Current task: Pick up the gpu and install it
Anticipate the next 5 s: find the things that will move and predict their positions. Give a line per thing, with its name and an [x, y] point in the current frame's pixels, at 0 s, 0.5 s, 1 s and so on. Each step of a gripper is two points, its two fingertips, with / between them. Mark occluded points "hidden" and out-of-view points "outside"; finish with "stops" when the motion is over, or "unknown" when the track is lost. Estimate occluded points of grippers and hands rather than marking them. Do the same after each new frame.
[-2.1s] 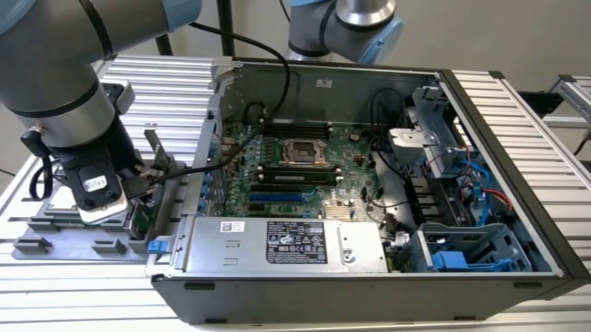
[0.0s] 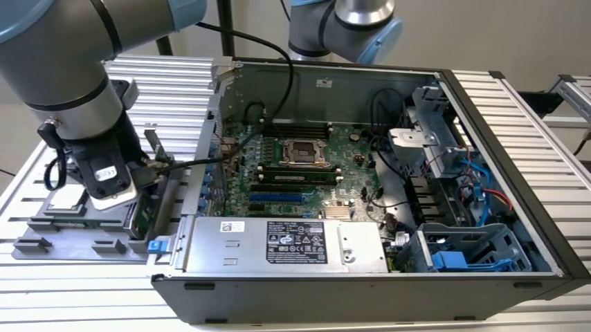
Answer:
gripper: [170, 200]/[114, 198] [171, 196]/[115, 194] [171, 194]/[116, 192] [171, 194]/[116, 192] [147, 197]/[147, 197] stops

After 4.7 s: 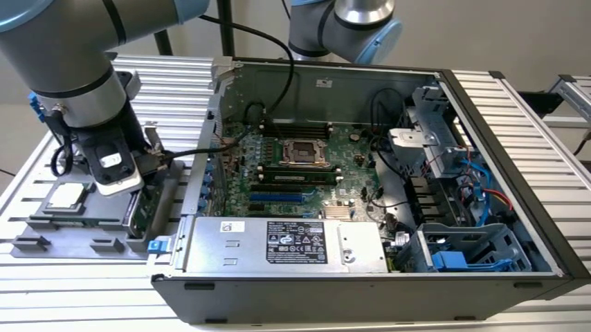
green graphics card: [148, 195] [147, 193] [145, 192] [144, 190] [143, 189] [142, 187] [141, 186] [141, 186] stops
gripper: [147, 195]/[147, 195] [146, 193]/[146, 193] [145, 191]/[145, 191] [144, 189]/[144, 189] [143, 188]/[143, 188] [142, 186]/[142, 186] [142, 185]/[142, 185] [142, 184]/[142, 184] [141, 184]/[141, 184] stops

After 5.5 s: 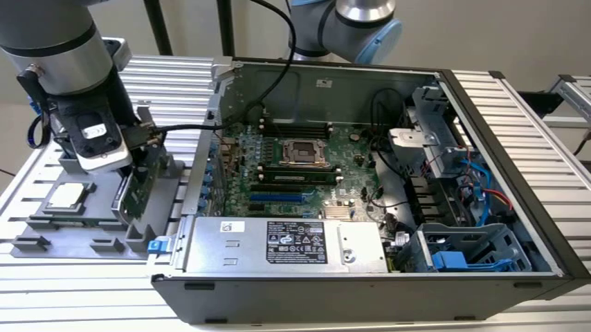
green graphics card: [139, 181] [137, 179] [136, 177] [135, 174] [134, 172] [132, 170] [131, 169] [130, 166] [129, 164] [128, 161] [127, 158]
gripper: [139, 178]/[139, 178] [137, 176]/[137, 176] [136, 174]/[136, 174] [135, 171]/[135, 171] [134, 169]/[134, 169] [133, 167]/[133, 167] [132, 165]/[132, 165] [131, 163]/[131, 163] [130, 161]/[130, 161] [128, 158]/[128, 158] [127, 155]/[127, 155]

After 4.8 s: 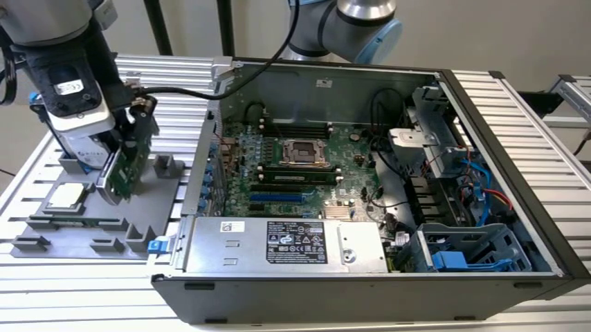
green graphics card: [127, 160] [126, 156] [125, 153] [124, 150] [122, 148] [121, 145] [120, 143] [119, 140] [117, 138] stops
gripper: [127, 156]/[127, 156] [126, 152]/[126, 152] [124, 149]/[124, 149] [123, 147]/[123, 147] [122, 144]/[122, 144] [121, 142]/[121, 142] [119, 139]/[119, 139] [118, 137]/[118, 137] [117, 135]/[117, 135] [116, 133]/[116, 133] [115, 130]/[115, 130]

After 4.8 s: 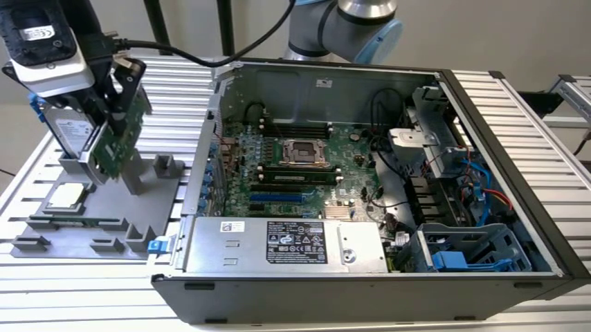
green graphics card: [116, 135] [115, 132] [114, 130] [114, 128] [112, 126] [111, 123] [110, 120] [109, 116] [107, 112] [105, 108] [103, 105]
gripper: [115, 131]/[115, 131] [114, 129]/[114, 129] [113, 127]/[113, 127] [112, 124]/[112, 124] [111, 122]/[111, 122] [109, 120]/[109, 120] [108, 117]/[108, 117] [106, 114]/[106, 114] [104, 110]/[104, 110] [102, 105]/[102, 105] [100, 101]/[100, 101]

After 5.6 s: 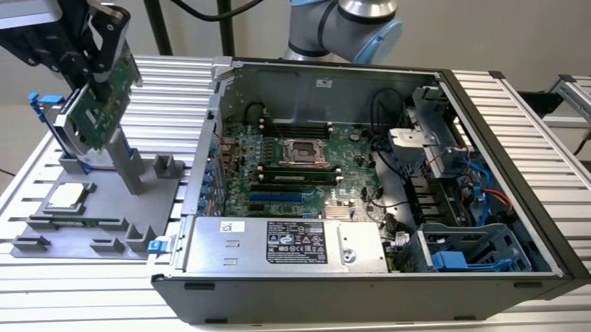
green graphics card: [100, 101] [98, 97] [96, 93] [95, 93] [96, 92] [100, 93] [104, 94] [109, 94] [113, 95] [116, 95] [120, 96]
gripper: [98, 97]/[98, 97] [96, 94]/[96, 94] [94, 90]/[94, 90] [94, 89]/[94, 89] [95, 89]/[95, 89] [99, 89]/[99, 89] [104, 89]/[104, 89] [108, 89]/[108, 89] [112, 89]/[112, 89] [115, 89]/[115, 89] [119, 89]/[119, 89]

